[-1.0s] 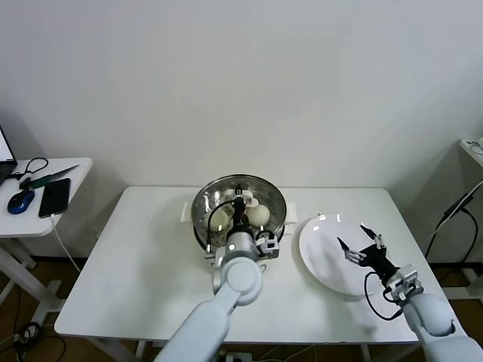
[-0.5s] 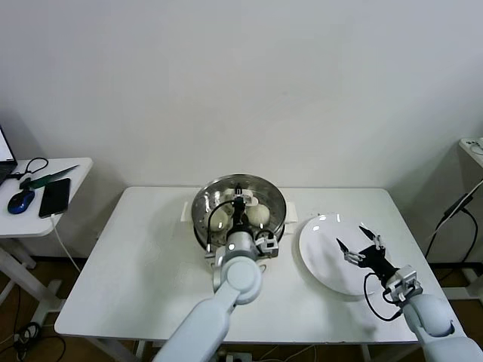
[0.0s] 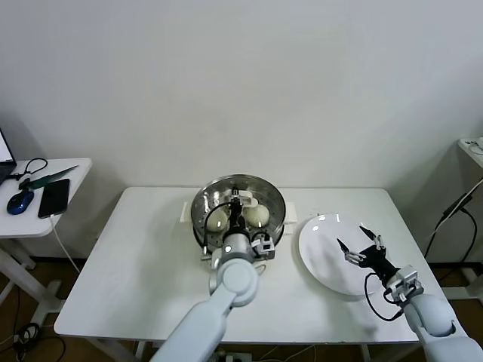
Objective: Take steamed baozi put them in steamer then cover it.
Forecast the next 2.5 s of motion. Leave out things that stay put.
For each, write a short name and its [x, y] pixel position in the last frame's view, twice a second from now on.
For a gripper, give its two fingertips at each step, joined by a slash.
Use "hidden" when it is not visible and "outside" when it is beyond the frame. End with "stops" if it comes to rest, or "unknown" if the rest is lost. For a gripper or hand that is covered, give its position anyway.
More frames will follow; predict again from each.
robot's left gripper: [233, 186]/[233, 189] [229, 181]/[232, 197] [209, 183]/[219, 205] [166, 195]/[190, 212] [128, 225]/[162, 232] [109, 244]/[144, 245]
robot's right gripper: [360, 227]/[337, 239] [361, 228]/[338, 240] [362, 228]/[339, 240] [369, 225]/[343, 236] [367, 230]/[340, 240] [373, 233]/[345, 242]

